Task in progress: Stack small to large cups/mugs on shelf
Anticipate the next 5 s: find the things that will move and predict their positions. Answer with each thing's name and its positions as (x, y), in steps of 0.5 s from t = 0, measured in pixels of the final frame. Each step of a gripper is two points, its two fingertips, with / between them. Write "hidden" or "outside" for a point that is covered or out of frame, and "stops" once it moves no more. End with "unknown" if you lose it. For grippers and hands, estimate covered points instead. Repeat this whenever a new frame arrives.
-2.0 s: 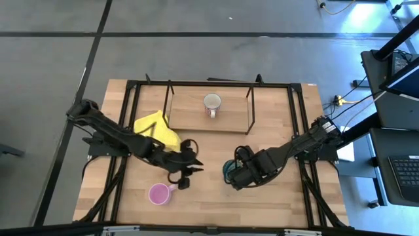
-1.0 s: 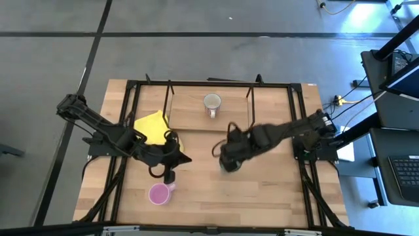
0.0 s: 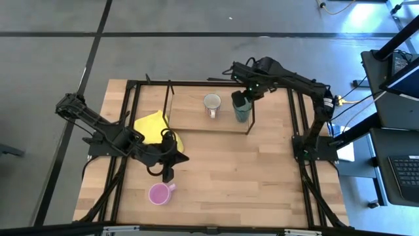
teal tumbler cup: (242, 109) (237, 106) stops
robot's left gripper: (188, 158)/(188, 158) (187, 157)/(187, 158) (187, 157)/(187, 158) (187, 156)/(187, 157) (188, 142)/(189, 145) (167, 153)/(167, 153) (147, 181)/(148, 186) (155, 186)/(156, 192) (156, 182)/(157, 188) (159, 182)/(159, 185) (169, 180)/(169, 180)
robot's right gripper: (250, 101)/(251, 101) (245, 98)/(246, 98) (246, 95)/(246, 95) (242, 95)/(244, 95) (241, 89)/(243, 88) (221, 144)/(222, 144) (210, 171)/(216, 164) (212, 179)/(219, 172) (214, 180)/(221, 173) stops

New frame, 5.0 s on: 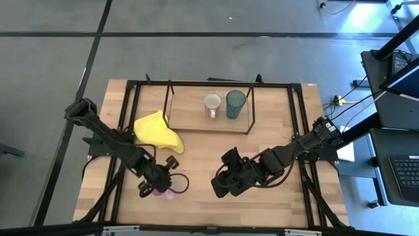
pink mug: (161, 187) (162, 189) (170, 186) (173, 185) (173, 185) (172, 186) (175, 184) (181, 162) (187, 127) (191, 107) (189, 108)
robot's left gripper: (169, 180)/(169, 180) (171, 183)/(169, 185) (174, 174)/(172, 178) (160, 177)/(162, 179) (159, 179)/(162, 180) (163, 182)/(166, 183) (169, 174)/(170, 174) (172, 139)/(172, 139) (184, 96)/(184, 96) (189, 96)/(189, 96) (186, 101)/(186, 101)
robot's right gripper: (216, 179)/(221, 175) (214, 181)/(219, 178) (218, 179)/(223, 175) (216, 173)/(220, 169) (213, 163)/(217, 158) (216, 162)/(219, 157) (216, 162)/(220, 158) (225, 173)/(230, 170) (230, 175)/(235, 172) (231, 171)/(236, 168) (231, 170)/(236, 168)

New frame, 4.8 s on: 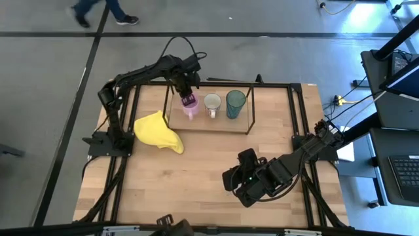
robot's left gripper: (188, 98)/(188, 98) (185, 103)/(185, 103) (185, 100)/(186, 101) (185, 100)/(185, 101) (185, 100)/(186, 101) (182, 94)/(183, 95) (153, 88)/(153, 90) (139, 151)/(136, 153) (143, 156)/(140, 158) (161, 168)/(159, 170) (163, 166)/(162, 168)
robot's right gripper: (231, 170)/(236, 168) (231, 170)/(236, 168) (231, 170)/(236, 168) (230, 171)/(235, 169) (230, 171)/(235, 169) (230, 170)/(235, 167) (231, 119)/(235, 112) (216, 179)/(216, 169) (233, 165)/(230, 157) (248, 156)/(246, 150) (261, 160)/(259, 153)

